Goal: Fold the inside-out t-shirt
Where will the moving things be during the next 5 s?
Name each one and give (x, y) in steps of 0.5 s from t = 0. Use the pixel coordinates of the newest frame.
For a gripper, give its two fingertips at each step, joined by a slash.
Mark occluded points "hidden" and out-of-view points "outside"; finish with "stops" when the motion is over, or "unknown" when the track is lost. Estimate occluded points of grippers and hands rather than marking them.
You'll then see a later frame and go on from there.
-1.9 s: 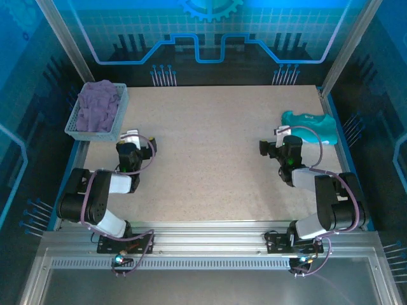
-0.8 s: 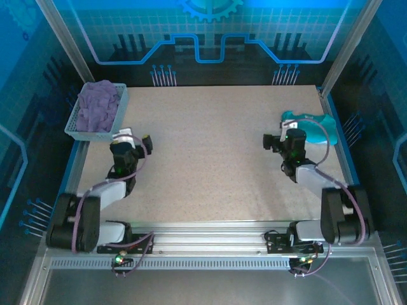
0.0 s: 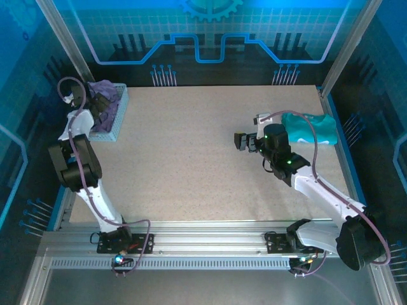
purple t-shirt: (98, 107) (98, 107) (98, 106) (105, 103) (143, 97) (205, 127) (220, 143) (220, 146) (219, 143) (218, 119) (191, 124)
robot's left gripper: (89, 119)/(102, 103) (90, 119)/(103, 105) (97, 118)/(100, 115) (85, 86)/(86, 86) (125, 42)/(126, 41) (204, 76)/(204, 76) (192, 126)/(211, 121) (201, 174)/(217, 173) (199, 152)/(200, 152) (138, 87)/(139, 87) (114, 87)/(114, 86)
robot's right gripper: (239, 133)/(262, 129) (239, 136)/(261, 133) (236, 138)/(258, 135) (236, 132)/(258, 129) (250, 126)/(275, 121) (254, 130)/(278, 125) (241, 144)/(263, 140) (231, 141)/(245, 141) (248, 119)/(249, 119) (289, 65)/(289, 65) (283, 84)/(283, 84)

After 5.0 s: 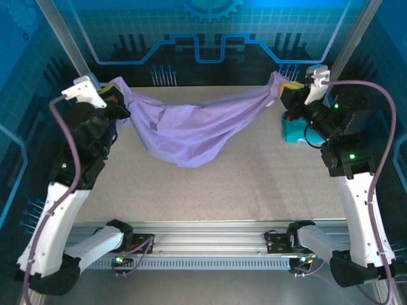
purple t-shirt: (191, 124) (214, 126) (193, 142) (194, 135) (194, 128) (195, 136) (194, 155) (191, 156) (192, 149) (193, 120) (196, 127)
robot's left gripper: (114, 86)/(114, 86) (168, 105)/(169, 105) (159, 97)/(159, 97) (155, 101)/(155, 101) (147, 100)/(147, 100) (121, 83)/(122, 83) (137, 118)/(137, 118) (135, 119)/(135, 119) (135, 119)/(135, 119) (92, 71)/(93, 71) (20, 80)/(20, 80)
robot's right gripper: (284, 84)/(284, 84) (268, 75)/(268, 75) (226, 102)/(241, 99) (216, 169)/(229, 163) (221, 167)/(221, 167) (267, 101)/(267, 101) (231, 136)/(236, 135) (236, 159)/(246, 156) (243, 148)/(243, 148) (303, 82)/(303, 82) (389, 87)/(389, 87)

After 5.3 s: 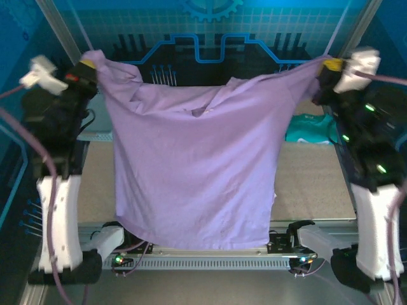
purple t-shirt: (198, 152) (196, 151) (194, 150) (191, 149) (198, 149) (204, 148) (208, 148) stops
robot's left gripper: (87, 62)/(87, 61) (132, 117)/(141, 104) (148, 149)/(160, 138) (149, 167)/(162, 157) (181, 185)/(196, 180) (215, 182)/(226, 189) (221, 189)/(226, 196) (225, 192)/(225, 192) (226, 180)/(226, 180) (220, 177)/(220, 177) (219, 171)/(220, 171)
robot's right gripper: (328, 60)/(328, 60) (263, 101)/(275, 99) (222, 156)/(235, 152) (233, 171)/(234, 171) (263, 153)/(263, 153) (263, 145)/(271, 146) (263, 151)/(272, 153) (263, 151)/(271, 153) (254, 162)/(263, 163) (239, 175)/(251, 174) (226, 175)/(241, 169)

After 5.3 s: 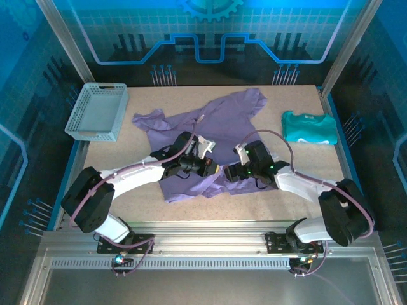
purple t-shirt: (208, 147) (208, 147) (208, 147) (208, 147) (208, 147) (209, 146) (209, 144) (211, 143) (204, 143) (208, 138) (211, 135)
robot's left gripper: (217, 169)/(218, 169) (218, 169)/(218, 169) (212, 172)/(213, 173) (212, 170)/(220, 177) (222, 169)/(224, 171) (217, 155)/(218, 155) (212, 148)/(212, 148) (214, 138)/(214, 138) (225, 113)/(225, 113) (233, 77)/(233, 77) (208, 69)/(208, 69)
robot's right gripper: (228, 171)/(243, 164) (226, 169)/(238, 160) (226, 167)/(227, 167) (228, 163)/(228, 163) (232, 161)/(232, 161) (220, 185)/(229, 176) (207, 168)/(212, 163) (205, 146)/(211, 142) (200, 144)/(209, 138) (202, 150)/(217, 144) (210, 152)/(212, 151)

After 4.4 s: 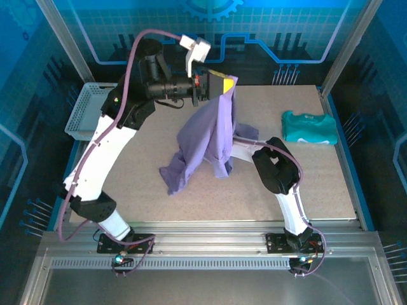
purple t-shirt: (206, 139) (212, 136) (204, 133) (188, 133) (195, 132) (202, 132) (208, 130) (214, 129) (217, 129) stops
robot's left gripper: (232, 82)/(232, 82) (215, 68)/(215, 68) (162, 66)/(162, 66) (134, 75)/(134, 75) (162, 105)/(162, 105) (159, 151)/(161, 149) (198, 137)/(210, 141) (230, 137)/(230, 137) (243, 162)/(247, 168) (190, 132)/(203, 137) (183, 119)/(197, 115)
robot's right gripper: (201, 149)/(215, 142) (209, 152)/(215, 150) (216, 157)/(216, 157) (214, 146)/(214, 146) (196, 110)/(196, 110) (229, 79)/(229, 79) (219, 92)/(219, 92) (216, 87)/(216, 87) (224, 59)/(224, 59) (225, 75)/(225, 75) (224, 92)/(224, 92)

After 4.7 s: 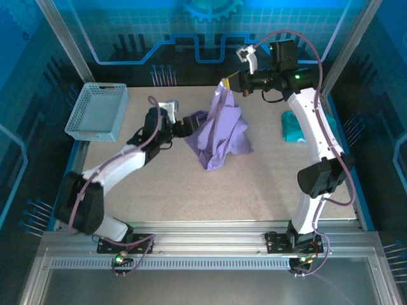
purple t-shirt: (219, 130) (218, 132) (216, 135) (219, 126) (209, 144) (209, 147) (209, 150) (210, 149) (214, 137) (218, 149) (216, 164)
robot's left gripper: (182, 122)/(196, 121) (183, 122)/(197, 117) (182, 124)/(194, 121) (168, 127)/(168, 127) (152, 144)/(152, 144) (176, 135)/(189, 133) (226, 142)/(235, 145) (228, 137)/(229, 137) (208, 91)/(208, 91) (211, 117)/(211, 117) (213, 178)/(219, 184)
robot's right gripper: (224, 83)/(224, 83) (225, 94)/(225, 94) (225, 96)/(225, 96) (245, 74)/(245, 74) (257, 118)/(257, 118) (255, 138)/(255, 138) (257, 137)/(257, 137) (260, 139)/(260, 139) (263, 127)/(263, 127) (258, 137)/(258, 137) (254, 169)/(254, 169)

